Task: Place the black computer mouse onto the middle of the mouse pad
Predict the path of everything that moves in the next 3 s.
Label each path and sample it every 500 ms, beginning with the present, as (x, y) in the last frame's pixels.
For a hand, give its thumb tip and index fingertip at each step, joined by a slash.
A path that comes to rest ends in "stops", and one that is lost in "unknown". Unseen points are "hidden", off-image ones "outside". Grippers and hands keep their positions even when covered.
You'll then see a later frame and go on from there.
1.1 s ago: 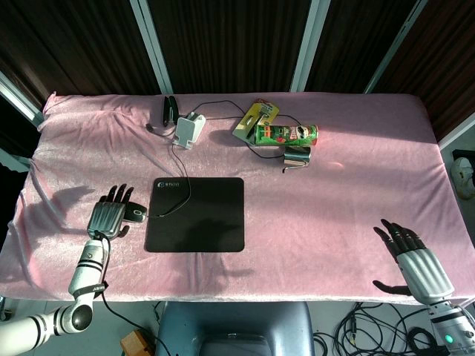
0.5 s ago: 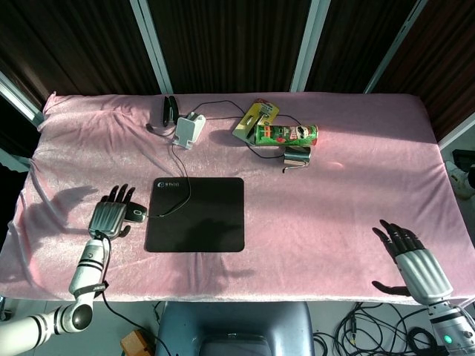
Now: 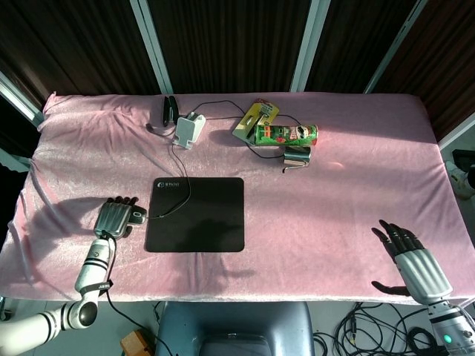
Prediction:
black computer mouse: (129, 213) (136, 214) (163, 217) (188, 218) (191, 217) stops
left robot hand: (131, 227)/(137, 199) (137, 227)/(142, 201) (163, 230)/(169, 204) (189, 232)/(196, 205) (189, 232)/(197, 201) (156, 237)/(163, 199) (116, 241)/(122, 200)

